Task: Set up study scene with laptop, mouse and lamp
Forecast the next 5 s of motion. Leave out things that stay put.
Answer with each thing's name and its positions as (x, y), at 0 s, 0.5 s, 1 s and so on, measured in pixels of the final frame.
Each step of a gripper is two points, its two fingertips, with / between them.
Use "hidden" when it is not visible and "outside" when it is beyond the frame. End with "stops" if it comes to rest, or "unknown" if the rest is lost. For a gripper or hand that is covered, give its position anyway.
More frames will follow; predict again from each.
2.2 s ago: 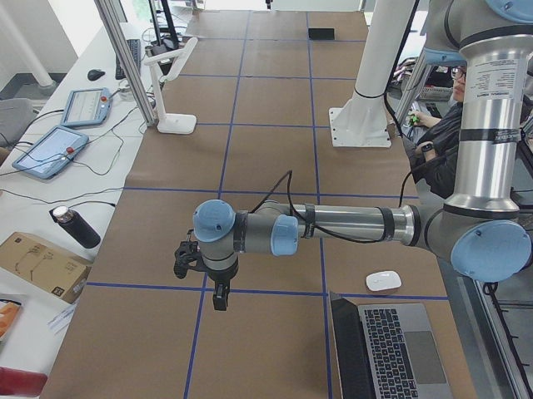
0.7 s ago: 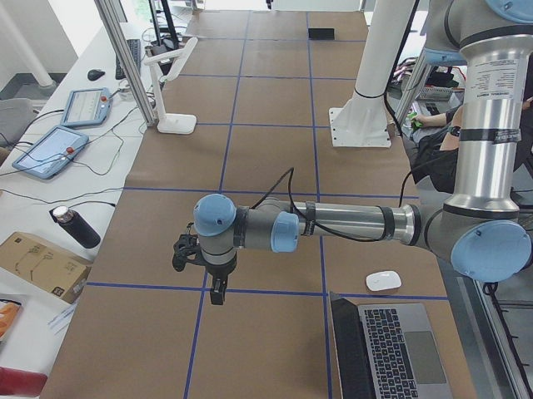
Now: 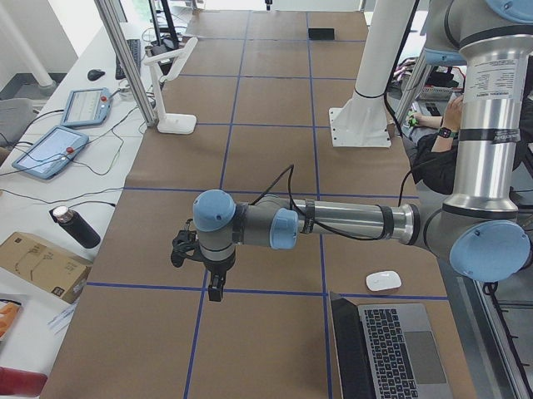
grey laptop: (389, 352) (389, 352) (389, 352) (389, 352) (389, 352) (389, 352) (389, 352) (388, 352) (388, 353) (387, 353) (376, 353)
robot's left gripper: (219, 296)/(225, 266) (228, 297)/(226, 266) (278, 300)/(260, 273) (324, 318)/(292, 300) (334, 338)/(300, 326) (333, 351)/(299, 340) (342, 355)/(308, 346) (349, 358)/(315, 349) (346, 360)/(321, 353) (335, 356)/(328, 354) (336, 349)/(331, 347)

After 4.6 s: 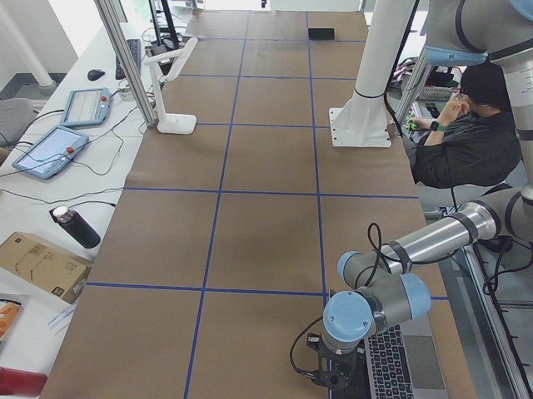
grey laptop: (386, 353) (373, 353) (359, 353) (345, 352) (325, 329) (305, 303) (286, 275) (279, 226) (274, 182) (277, 160) (279, 148)
robot's left gripper: (335, 355)/(329, 353) (335, 346)/(331, 345) (328, 336)/(325, 335) (316, 330)/(314, 329) (300, 315)/(298, 314) (281, 280)/(278, 279) (262, 231)/(260, 230) (247, 174)/(246, 174) (249, 138)/(247, 138) (254, 119)/(253, 120) (257, 109)/(255, 109)
robot's right gripper: (265, 8)/(267, 5) (265, 8)/(267, 5) (265, 8)/(267, 5) (266, 8)/(268, 4) (266, 7)/(268, 4) (268, 7)/(270, 3) (270, 7)/(272, 3) (273, 7)/(275, 3) stops

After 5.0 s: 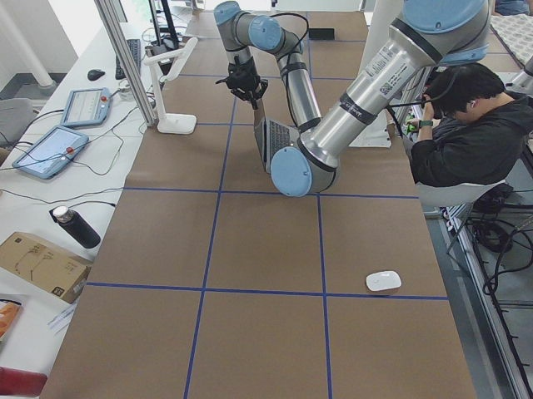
grey laptop: (279, 147) (276, 146) (272, 144) (268, 144) (263, 143) (258, 143) (251, 145) (244, 147) (241, 147) (238, 148) (236, 148)
robot's left gripper: (257, 109)/(255, 109) (253, 104)/(252, 105) (249, 104)/(248, 105) (244, 103)/(242, 103) (239, 104)/(237, 104) (232, 107)/(231, 107) (223, 113)/(222, 114) (217, 118)/(215, 118) (213, 121)/(212, 121) (210, 122)/(209, 123) (208, 124)/(207, 124)

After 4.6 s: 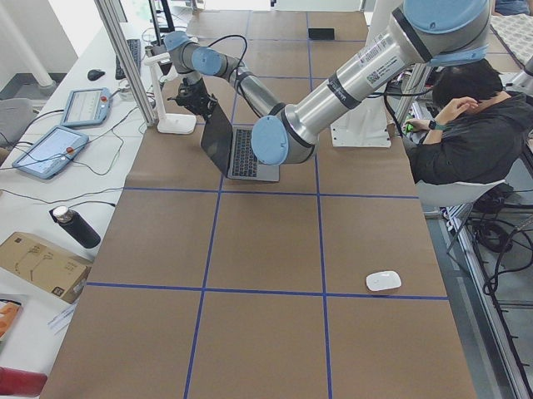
robot's left gripper: (210, 123)/(208, 123) (209, 124)/(207, 124) (216, 122)/(198, 123) (214, 118)/(193, 118) (227, 117)/(205, 113) (231, 121)/(211, 112) (227, 129)/(213, 115) (235, 144)/(229, 128) (237, 148)/(232, 131) (237, 145)/(232, 128) (239, 142)/(235, 125)
robot's right gripper: (275, 7)/(277, 3) (275, 7)/(277, 3) (274, 7)/(277, 3) (274, 7)/(276, 3) (275, 5)/(276, 1) (277, 5)/(278, 1) (282, 8)/(281, 5) (291, 15)/(289, 12) (302, 22)/(298, 21) (307, 27)/(301, 28) (311, 31)/(304, 32)

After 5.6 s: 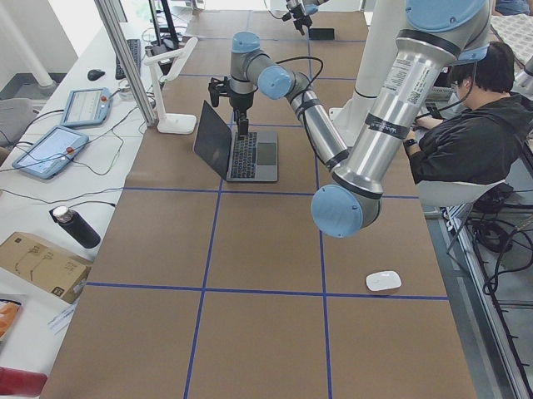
robot's right gripper: (314, 33)/(306, 35) (314, 32)/(306, 34) (315, 29)/(307, 31) (316, 29)/(308, 30) (317, 29)/(310, 31) (319, 29)/(311, 31) (320, 28)/(312, 31) (322, 28)/(315, 30) stops

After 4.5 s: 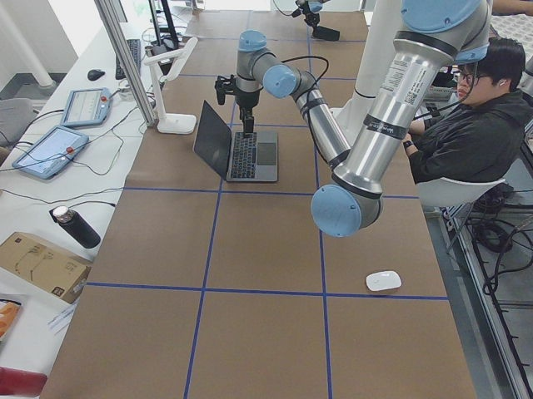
black mouse pad: (326, 33) (320, 30) (315, 26) (309, 23) (305, 28) (300, 33) (296, 39) (291, 54) (286, 71) (282, 85) (275, 93)
robot's left gripper: (246, 138)/(243, 121) (246, 138)/(243, 121) (247, 142)/(244, 125) (252, 160)/(249, 144) (255, 184)/(258, 167) (251, 211)/(257, 193) (244, 232)/(250, 212) (242, 241)/(248, 220) (242, 242)/(248, 222) (241, 245)/(246, 224) (238, 249)/(243, 228)
robot's right gripper: (322, 30)/(318, 31) (318, 29)/(318, 29) (316, 18)/(316, 18) (309, 15)/(309, 15) (301, 12)/(301, 12) (291, 16)/(291, 16) (292, 30)/(292, 30) (289, 47)/(289, 47) (282, 66)/(282, 66) (275, 83)/(275, 83) (267, 90)/(267, 90)

